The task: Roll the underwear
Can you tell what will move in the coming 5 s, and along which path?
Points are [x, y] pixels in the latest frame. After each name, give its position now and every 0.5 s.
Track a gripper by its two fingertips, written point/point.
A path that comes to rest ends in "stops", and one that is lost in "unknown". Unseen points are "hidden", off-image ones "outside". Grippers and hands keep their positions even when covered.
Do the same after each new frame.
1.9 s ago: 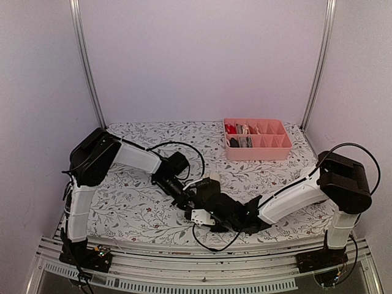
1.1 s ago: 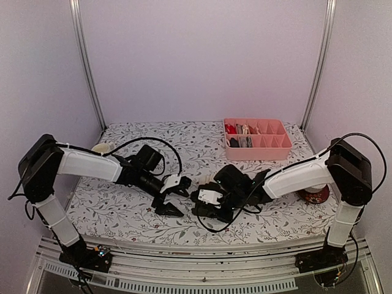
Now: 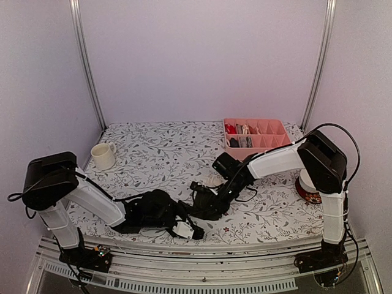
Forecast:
dark olive underwear with beige waistband: [207, 200] [208, 201] [213, 203] [215, 205] [213, 204] [211, 204] [209, 204] [206, 204] [206, 204] [208, 209] [210, 214]
robot's left gripper: [200, 211]/[195, 226] [200, 213]/[198, 218] [205, 219]/[205, 220] [204, 221]/[204, 222] [202, 219]/[202, 220] [202, 219]/[201, 219] [200, 218]/[199, 221] [193, 192]/[188, 208] [182, 191]/[178, 213] [192, 211]/[187, 231] [202, 219]/[198, 233]
robot's right gripper: [204, 219]/[204, 218] [205, 220]/[205, 219] [208, 216]/[211, 211] [219, 219]/[224, 203] [217, 227]/[221, 207] [209, 230]/[210, 215] [206, 221]/[206, 219] [204, 222]/[204, 220] [203, 221]/[203, 220] [208, 229]/[208, 228] [208, 230]/[209, 229]

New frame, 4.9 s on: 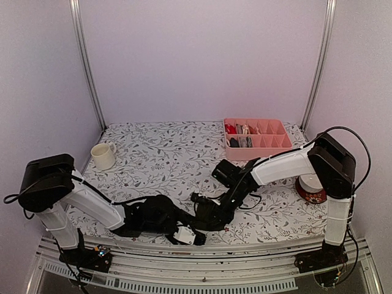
dark olive underwear with beige waistband: [210, 214] [212, 215] [213, 214] [215, 213] [216, 210] [213, 209] [211, 208] [210, 208] [208, 205] stops
robot's left gripper: [202, 221]/[197, 235] [205, 220]/[203, 229] [208, 223]/[208, 225] [210, 221]/[209, 223] [210, 219]/[209, 220] [207, 217]/[207, 218] [204, 217]/[204, 218] [204, 217]/[203, 218] [197, 202]/[194, 216] [188, 188]/[183, 211] [190, 204]/[184, 225]
robot's right gripper: [208, 230]/[209, 229] [208, 229]/[209, 229] [212, 228]/[213, 223] [225, 219]/[232, 200] [224, 219]/[233, 196] [213, 227]/[215, 211] [210, 223]/[212, 212] [210, 220]/[211, 218] [207, 218]/[208, 216] stops

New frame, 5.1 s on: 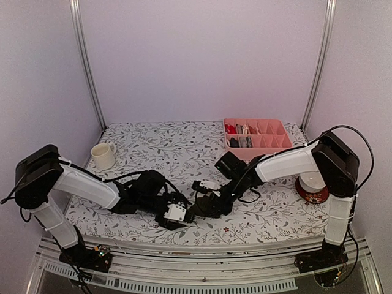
dark olive underwear with beige waistband: [208, 204] [211, 205] [213, 207] [215, 207] [216, 206] [217, 206] [216, 206] [215, 206] [214, 206] [211, 205] [209, 204]
robot's left gripper: [191, 205]/[185, 225] [201, 205]/[197, 220] [201, 213]/[201, 214] [208, 218]/[208, 219] [210, 215]/[210, 216] [210, 213]/[210, 214] [206, 212]/[206, 213] [205, 213]/[205, 213] [205, 213]/[205, 213] [201, 200]/[199, 214] [187, 190]/[185, 212]
robot's right gripper: [208, 216]/[208, 215] [207, 217]/[208, 216] [208, 217]/[209, 215] [222, 215]/[229, 201] [224, 204]/[236, 181] [218, 216]/[226, 194] [213, 227]/[215, 211] [211, 222]/[213, 209] [214, 215]/[215, 211] [212, 214]/[213, 211] [211, 212]/[212, 210]

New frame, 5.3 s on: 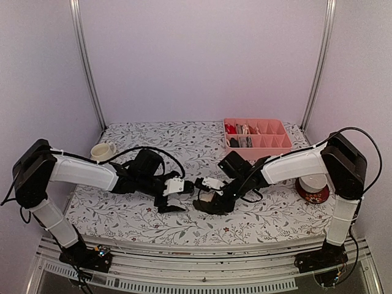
dark olive underwear with beige waistband: [209, 204] [210, 209] [210, 213] [211, 216] [212, 217] [213, 218] [217, 220] [218, 218] [218, 219] [218, 219] [221, 207]
robot's left gripper: [187, 187]/[185, 211] [200, 203]/[196, 219] [203, 217]/[199, 228] [205, 214]/[202, 223] [205, 216]/[204, 220] [207, 220]/[206, 224] [210, 219]/[208, 223] [209, 218]/[208, 221] [209, 218]/[208, 220] [208, 217]/[207, 220] [201, 203]/[195, 224]
robot's right gripper: [209, 211]/[210, 209] [210, 220]/[210, 219] [210, 221]/[210, 220] [210, 221]/[210, 220] [211, 221]/[211, 219] [216, 223]/[219, 214] [224, 217]/[231, 202] [224, 221]/[233, 207] [221, 223]/[227, 212] [221, 220]/[222, 217] [223, 214]/[224, 212]

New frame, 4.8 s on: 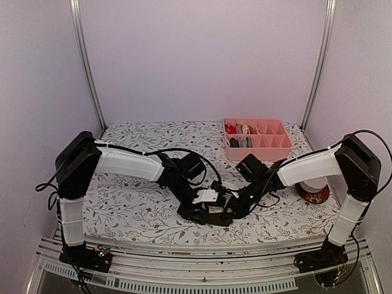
dark olive underwear with beige waistband: [217, 219] [230, 181] [245, 138] [256, 131] [257, 138] [257, 139] stops
robot's left gripper: [207, 213]/[204, 223] [184, 171]/[184, 195] [177, 173]/[182, 196] stops
robot's right gripper: [222, 218]/[223, 216] [236, 181]/[238, 180] [254, 120]/[257, 119] [259, 129]/[262, 130] [259, 138]/[262, 138] [260, 142]/[262, 142] [258, 145]/[261, 145] [258, 145]/[261, 145] [258, 147]/[261, 147] [256, 144]/[267, 144] [260, 130]/[262, 130]

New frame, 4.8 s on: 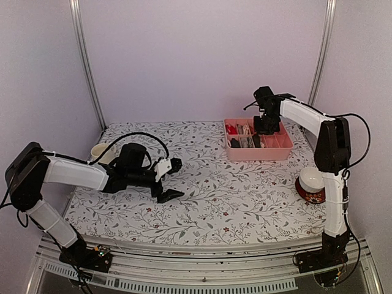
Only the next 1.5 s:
robot's left gripper: [178, 171]/[183, 194] [178, 171]/[183, 194] [178, 172]/[183, 195] [167, 159]/[177, 181]
robot's right gripper: [261, 133]/[264, 133] [256, 136]/[259, 136] [256, 141]/[258, 141] [256, 118]/[278, 118]

